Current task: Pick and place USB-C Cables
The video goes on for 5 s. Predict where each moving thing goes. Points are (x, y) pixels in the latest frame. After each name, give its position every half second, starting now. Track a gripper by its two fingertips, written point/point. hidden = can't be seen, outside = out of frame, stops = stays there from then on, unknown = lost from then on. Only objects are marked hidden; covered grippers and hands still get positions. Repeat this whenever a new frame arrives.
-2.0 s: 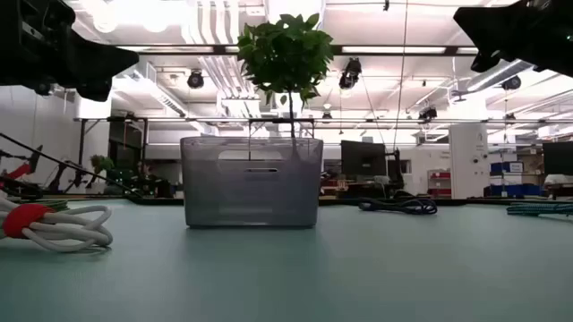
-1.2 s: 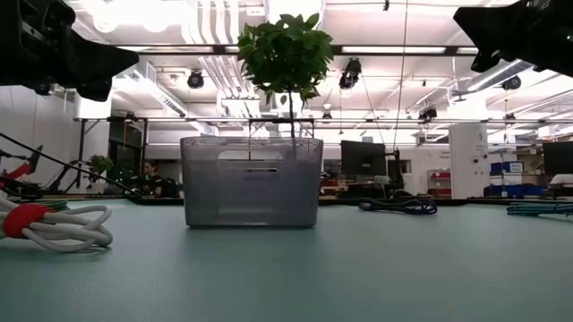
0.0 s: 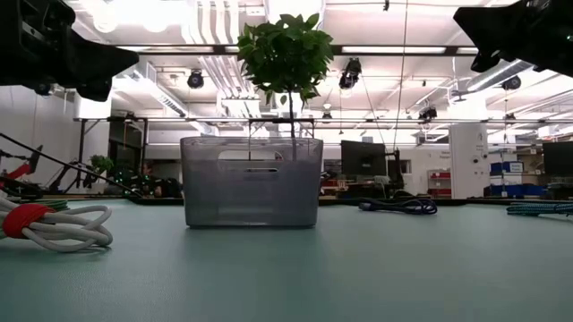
left gripper: (138, 56)/(138, 59) (138, 56)/(138, 59) (138, 56)/(138, 59) (131, 29)/(134, 33) (122, 16)/(132, 21) (128, 13)/(140, 19) (134, 48)/(147, 54) (132, 106)/(148, 111) (99, 158)/(110, 159) (63, 181)/(70, 178) (39, 186)/(45, 183)
right gripper: (454, 17)/(459, 9) (454, 17)/(459, 9) (454, 17)/(459, 9) (454, 18)/(459, 9) (452, 20)/(458, 11) (458, 8)/(464, 5) (462, 1)/(468, 0) (461, 4)/(466, 0) (460, 4)/(466, 0) stops

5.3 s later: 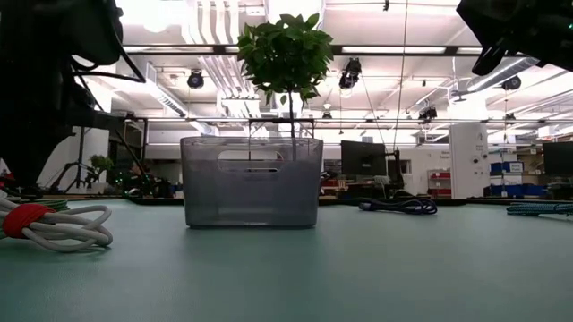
left gripper: (26, 189)/(32, 186) (30, 192)/(44, 189) (35, 196)/(60, 194) (28, 202)/(53, 200) (20, 208)/(45, 206) (21, 208)/(33, 207) (21, 208)/(31, 207) (32, 206)/(61, 207) (36, 179)/(65, 184) (21, 171)/(48, 179) (3, 186)/(28, 191)
right gripper: (457, 9)/(463, 0) (457, 9)/(463, 0) (457, 9)/(463, 0) (456, 9)/(463, 0) (456, 10)/(463, 0) (465, 1)/(472, 0) (448, 28)/(454, 19) (448, 26)/(454, 17) stops

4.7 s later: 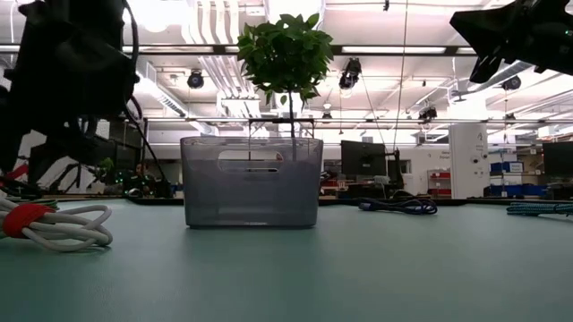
green coiled cable: (26, 206) (26, 206) (30, 206) (101, 141) (173, 76) (245, 11) (275, 17) (282, 34) (274, 58) (266, 82) (263, 97)
left gripper: (6, 175)/(31, 184) (0, 195)/(24, 197) (2, 207)/(34, 207) (82, 138)/(106, 139) (163, 69)/(178, 71) (244, 0)/(251, 3) (275, 10)/(280, 14) (283, 29)/(288, 32) (275, 56)/(281, 57) (268, 82)/(275, 81) (266, 99)/(274, 97)
right gripper: (449, 22)/(455, 13) (450, 21)/(456, 13) (450, 21)/(456, 12) (451, 18)/(457, 9) (452, 15)/(458, 6) (452, 12)/(458, 3) stops

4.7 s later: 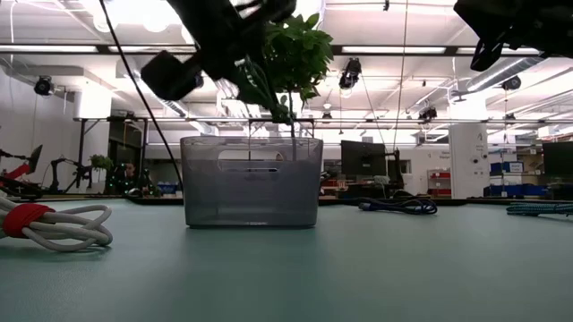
green coiled cable: (262, 91) (264, 101) (265, 110) (263, 118) (254, 121) (247, 129) (249, 148) (251, 156) (253, 167) (254, 213) (254, 213)
left gripper: (265, 93)/(272, 90) (267, 103)/(275, 101) (269, 114)/(278, 112) (267, 122)/(276, 121) (260, 126)/(268, 125) (253, 133)/(261, 132) (254, 150)/(262, 148) (258, 158)/(267, 156) (258, 154)/(270, 150) (261, 126)/(271, 120) outside
right gripper: (454, 8)/(459, 0) (454, 8)/(460, 0) (454, 9)/(460, 1) (453, 11)/(459, 3) (451, 16)/(457, 7) (449, 20)/(455, 11) (449, 20)/(455, 11) (449, 20)/(455, 11) (449, 21)/(455, 12) (449, 23)/(454, 15) (440, 31)/(444, 22)

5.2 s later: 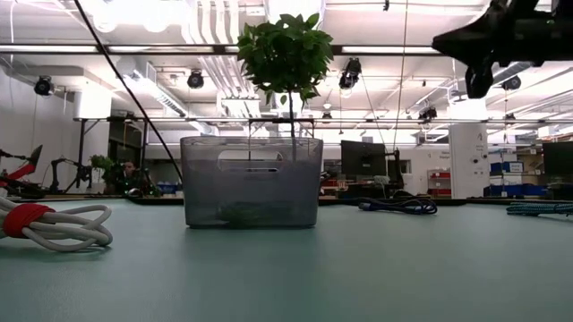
dark blue coiled cable: (398, 207) (398, 207) (398, 207) (398, 207) (399, 205) (400, 202) (389, 178) (337, 93) (289, 95) (271, 102) (269, 121)
right gripper: (432, 46)/(435, 38) (400, 81)/(403, 83) (388, 139)/(393, 149) (388, 184)/(395, 192) (385, 196)/(392, 200) (381, 199)/(388, 202) (365, 177)/(372, 179) (304, 81)/(309, 84) (256, 90)/(262, 93) (242, 107)/(248, 109) (247, 130)/(252, 131)

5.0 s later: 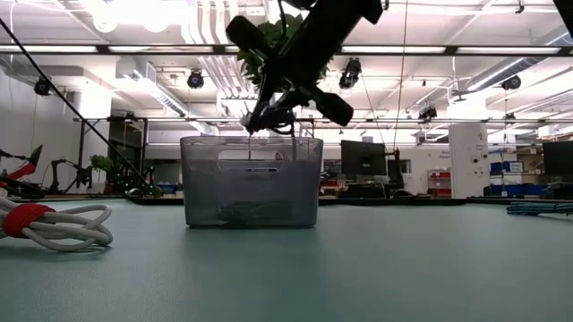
dark blue coiled cable: (269, 121) (271, 151) (269, 164) (264, 188) (261, 202) stops
right gripper: (247, 130)/(252, 131) (252, 155)/(258, 156) (249, 164)/(256, 165) (244, 144)/(257, 149) (251, 121)/(266, 129) (274, 93)/(287, 100) (296, 65)/(308, 71) (320, 43)/(330, 46) (344, 24)/(354, 23) (368, 5)/(377, 0) (372, 2)/(381, 0)

